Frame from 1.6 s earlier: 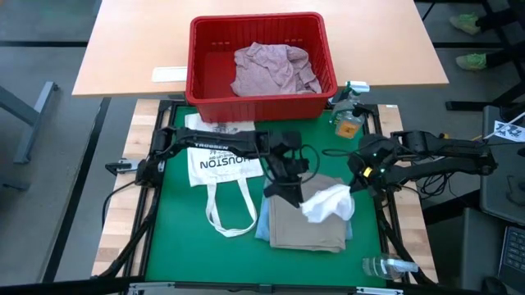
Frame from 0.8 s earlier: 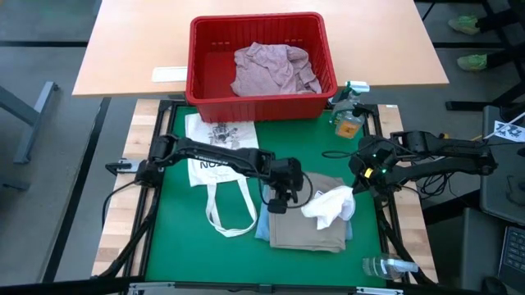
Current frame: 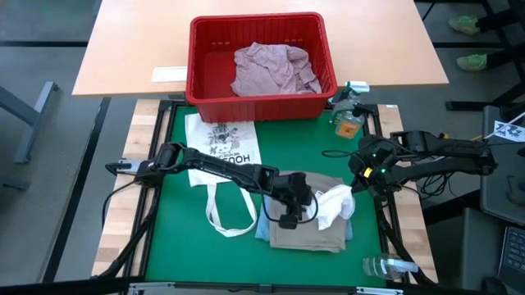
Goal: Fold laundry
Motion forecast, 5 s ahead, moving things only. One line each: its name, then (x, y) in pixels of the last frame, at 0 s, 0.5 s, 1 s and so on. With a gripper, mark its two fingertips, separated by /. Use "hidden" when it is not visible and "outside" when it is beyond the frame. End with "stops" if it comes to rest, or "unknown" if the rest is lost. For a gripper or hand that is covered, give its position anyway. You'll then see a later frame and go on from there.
white garment: (331, 205) (329, 229) (327, 252) (325, 273) (321, 255) (317, 236) (313, 218) stops
robot's left gripper: (310, 206)/(309, 212) (309, 216)/(309, 216) (297, 253)/(297, 253) (290, 262)/(290, 262) (291, 247)/(291, 247) (282, 218)/(282, 218) (276, 209)/(276, 209) (271, 206)/(271, 206) stops
robot's right gripper: (350, 193)/(349, 193) (353, 212)/(353, 212) (354, 249)/(353, 248) (350, 269)/(350, 269) (335, 233)/(335, 232) (322, 199)/(322, 198) (321, 197)/(321, 193) (328, 213)/(325, 203) (340, 207)/(338, 198) (342, 227)/(338, 218) (325, 240)/(320, 229)

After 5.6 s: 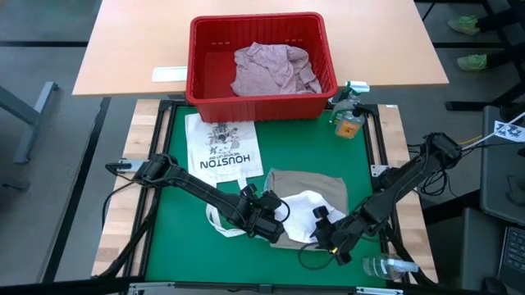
white garment: (313, 218) (313, 218) (313, 218) (310, 212) (310, 202) (310, 192) (309, 189) (308, 191) stops
robot's left gripper: (272, 206)/(272, 206) (274, 206)/(274, 206) (274, 206)/(274, 206) (273, 208)/(273, 208) (274, 205)/(274, 205) (274, 199)/(274, 199) stops
robot's right gripper: (315, 247)/(310, 237) (316, 244)/(312, 235) (314, 240)/(314, 240) (314, 234)/(314, 234) (317, 185)/(318, 185) (319, 158)/(320, 158) (319, 162)/(319, 160) (318, 166)/(320, 159) (325, 201)/(325, 194) (333, 176)/(335, 169) (337, 200)/(336, 192)

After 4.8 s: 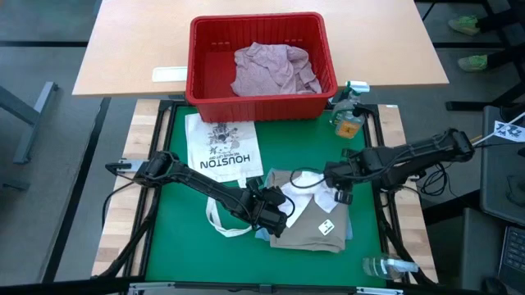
robot's left gripper: (274, 196)/(277, 203) (274, 196)/(277, 203) (274, 196)/(277, 203) (274, 196)/(277, 203) (271, 198)/(274, 206) (286, 215)/(288, 223) (290, 218)/(292, 225) (289, 223)/(290, 231) (289, 218)/(290, 225) (290, 217)/(290, 222) (289, 223)/(289, 227)
robot's right gripper: (336, 183)/(338, 176) (332, 214)/(330, 206) (330, 212)/(329, 204) (328, 208)/(328, 208) (335, 216)/(335, 215) (339, 220)/(339, 220) stops

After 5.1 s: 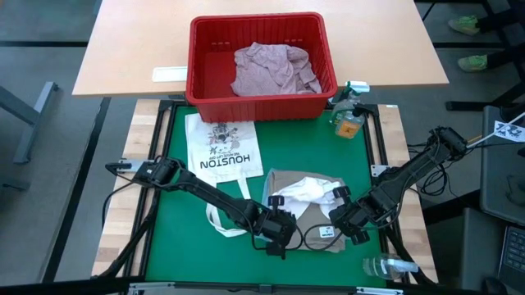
white garment: (308, 197) (308, 197) (308, 197) (308, 197) (310, 199) (308, 212) (305, 220) (308, 225) stops
robot's left gripper: (289, 221)/(289, 228) (289, 218)/(289, 228) (288, 220)/(288, 227) (289, 220)/(289, 223) (289, 218)/(289, 218) (268, 229)/(268, 229) (263, 241)/(263, 243) (263, 241)/(264, 248) (282, 219)/(284, 229) (302, 188)/(305, 197) (303, 185)/(306, 193)
robot's right gripper: (338, 220)/(338, 220) (338, 220)/(338, 220) (338, 220)/(338, 220) (338, 220)/(338, 220) (343, 225)/(343, 225) (354, 228)/(354, 227) (360, 236)/(360, 236) (362, 238)/(361, 237) (361, 240)/(358, 232) (361, 240)/(358, 232) (357, 237)/(354, 229)

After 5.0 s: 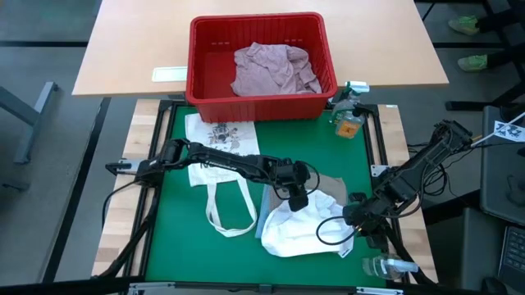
white garment: (308, 227) (308, 227) (308, 227) (308, 227) (308, 227) (308, 227) (308, 227) (308, 227) (308, 227) (308, 224) (307, 215)
robot's left gripper: (303, 185)/(306, 193) (302, 190)/(305, 197) (304, 193)/(304, 194) (304, 192)/(304, 192) (304, 192)/(304, 192) (304, 193)/(304, 193) (304, 194)/(304, 194) (305, 195)/(305, 195) (305, 195)/(305, 195) (304, 193)/(304, 193) (300, 173)/(300, 174)
robot's right gripper: (357, 237)/(354, 229) (357, 237)/(354, 229) (352, 233)/(349, 225) (328, 199)/(329, 191) (318, 192)/(318, 184) (318, 192)/(317, 185) (318, 194)/(317, 186) (316, 194)/(315, 186) (314, 194)/(314, 187) (314, 189)/(314, 188) (313, 170)/(313, 170)

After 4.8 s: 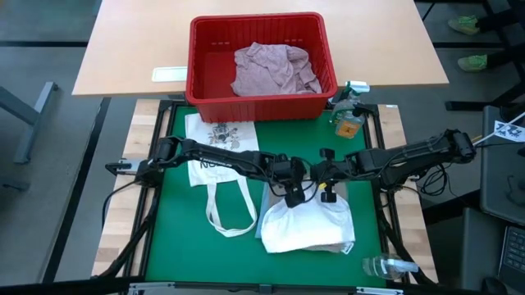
white garment: (308, 220) (307, 206) (307, 209) (306, 214) stops
robot's left gripper: (301, 183)/(301, 184) (300, 170)/(300, 171) (302, 186)/(302, 187) (303, 214)/(303, 214) (304, 227)/(304, 227) (300, 233)/(300, 236) (299, 227)/(300, 234) (293, 211)/(293, 216) (279, 201)/(280, 206) (286, 201)/(288, 204) (307, 208)/(308, 211)
robot's right gripper: (312, 178)/(312, 178) (314, 165)/(314, 165) (314, 185)/(314, 184) (324, 213)/(324, 213) (327, 226)/(327, 225) (328, 226)/(328, 225) (336, 237)/(332, 229) (326, 211)/(325, 203) (331, 201)/(331, 193) (325, 205)/(325, 197) (320, 223)/(318, 215)

